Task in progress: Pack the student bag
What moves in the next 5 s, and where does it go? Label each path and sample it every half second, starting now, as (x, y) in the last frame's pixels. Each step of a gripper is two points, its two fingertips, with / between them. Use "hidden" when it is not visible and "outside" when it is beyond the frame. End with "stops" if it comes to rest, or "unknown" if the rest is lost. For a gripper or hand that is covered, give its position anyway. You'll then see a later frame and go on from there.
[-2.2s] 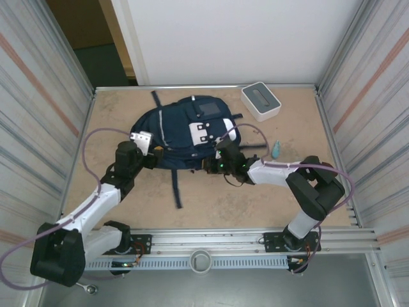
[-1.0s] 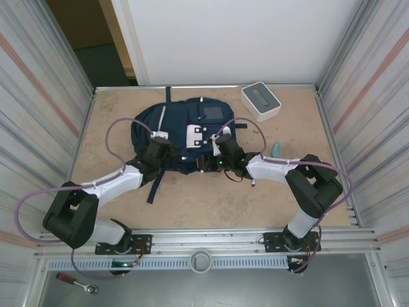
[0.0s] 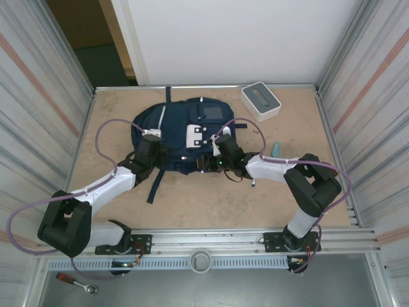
robot's left gripper: (152, 148)/(163, 149) (151, 151)/(167, 152) (149, 151)/(159, 151) (150, 152)/(164, 153) (148, 151)/(167, 153) (148, 150)/(160, 151) (151, 151)/(157, 151) (151, 151)/(158, 152) (151, 153)/(159, 153) (152, 152)/(156, 152) (149, 152)/(153, 152)

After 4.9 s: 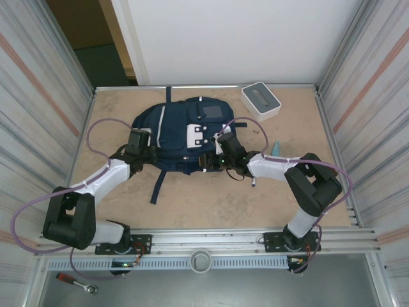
robot's left gripper: (150, 152)/(152, 152) (153, 154)/(160, 154) (154, 155)/(156, 154) (160, 156)/(160, 156) (171, 161)/(171, 161) (173, 163)/(173, 163) (171, 164)/(171, 164) (171, 164)/(171, 164) (168, 163)/(168, 163) (165, 160)/(165, 160) (171, 162)/(171, 162)
robot's right gripper: (202, 160)/(212, 159) (203, 159)/(213, 158) (204, 159)/(213, 158) (214, 148)/(224, 149) (213, 154)/(227, 154) (196, 150)/(206, 153) (191, 145)/(199, 151) (195, 147)/(196, 148) (196, 147)/(196, 147) (200, 146)/(200, 146) (203, 146)/(203, 146)

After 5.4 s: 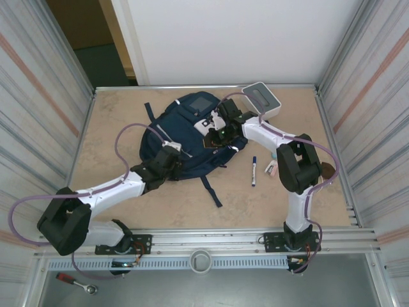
robot's left gripper: (175, 163)/(175, 163) (173, 163)/(173, 163) (171, 163)/(171, 163) (165, 160)/(165, 160) (166, 159)/(166, 159) (164, 159)/(164, 159) (173, 167)/(173, 167) (167, 163)/(167, 163) (166, 163)/(168, 164) (169, 159)/(180, 163) (175, 156)/(185, 162)
robot's right gripper: (205, 145)/(208, 146) (196, 150)/(208, 153) (199, 151)/(200, 151) (201, 151)/(201, 151) (202, 150)/(202, 150) (202, 149)/(203, 149) (205, 145)/(206, 145) (208, 145)/(208, 145) (213, 144)/(213, 144) stops

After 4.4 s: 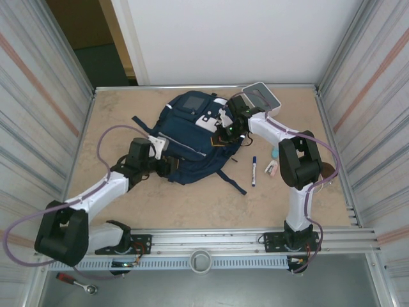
navy blue backpack: (194, 137) (194, 137) (194, 137) (194, 137) (194, 137) (194, 136) (191, 138) (187, 141) (185, 142) (186, 141) (188, 139)
white marker with blue cap: (254, 171) (254, 171) (254, 171) (254, 171) (254, 171) (254, 171) (254, 171) (258, 171) (262, 171) stops
robot's left gripper: (166, 158)/(177, 162) (175, 155)/(184, 161) (180, 157)/(187, 162) (182, 158)/(188, 162) (181, 159)/(185, 162) (180, 159)/(180, 159) (180, 161)/(180, 161) (196, 168)/(196, 168) (195, 168)/(195, 168) (189, 165)/(189, 165) (176, 165)/(176, 165)
robot's right gripper: (212, 144)/(213, 144) (213, 144)/(213, 144) (213, 143)/(214, 143) (213, 143)/(214, 143) (213, 143)/(214, 143) (213, 142)/(213, 143) (212, 140)/(213, 140) (216, 140)/(230, 144) (211, 162)/(220, 165) (220, 159)/(221, 159) (226, 148)/(226, 148)

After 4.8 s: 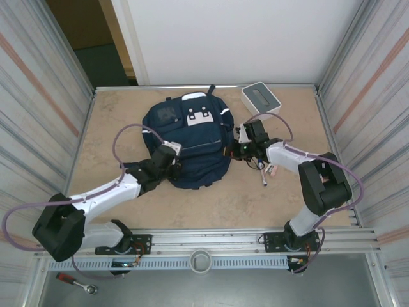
white marker with blue cap: (262, 171) (262, 171) (262, 171) (262, 171) (262, 171) (262, 171) (262, 171) (259, 171) (256, 171) (241, 159) (208, 148)
robot's left gripper: (176, 164)/(176, 164) (187, 167)/(187, 167) (191, 167)/(191, 167) (172, 163)/(172, 163) (153, 155)/(161, 155) (172, 145)/(188, 153) (193, 141)/(206, 155) (191, 139)/(199, 147) (193, 141)/(196, 143) (184, 132)/(185, 132) (186, 128)/(187, 128)
robot's right gripper: (225, 153)/(226, 153) (228, 136)/(231, 138) (218, 152)/(228, 156) (222, 152)/(222, 152) (217, 153)/(217, 153) (234, 148)/(242, 150) (239, 155)/(249, 157) (250, 171)/(263, 172) (253, 174)/(257, 174) (238, 159)/(239, 159) (197, 147)/(198, 148)

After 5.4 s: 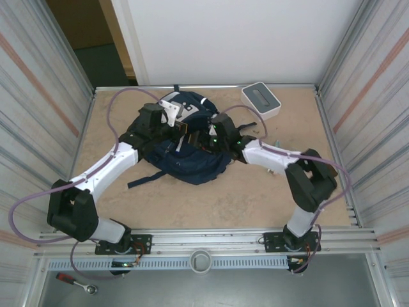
small pink and white stapler: (273, 167) (273, 167) hidden (218, 142) (199, 145) (187, 147) stops
teal highlighter: (275, 150) hidden hidden (275, 150) (275, 150) (275, 150) (275, 150) (275, 150) (274, 149) (247, 147) (204, 143)
robot's left gripper: (185, 125)/(186, 126) (185, 128)/(186, 129) (186, 131)/(186, 131) (184, 131)/(185, 131) (185, 132)/(186, 132) (185, 132)/(186, 133) (184, 136)/(185, 137) stops
robot's right gripper: (190, 141)/(197, 144) (263, 150)/(277, 157) (267, 167)/(277, 170) (241, 155)/(247, 157) (189, 137)/(198, 140) (216, 140)/(227, 143) (267, 142)/(283, 148) (268, 148)/(283, 154) (269, 150)/(278, 152) (246, 145)/(250, 146) (198, 150)/(202, 151)

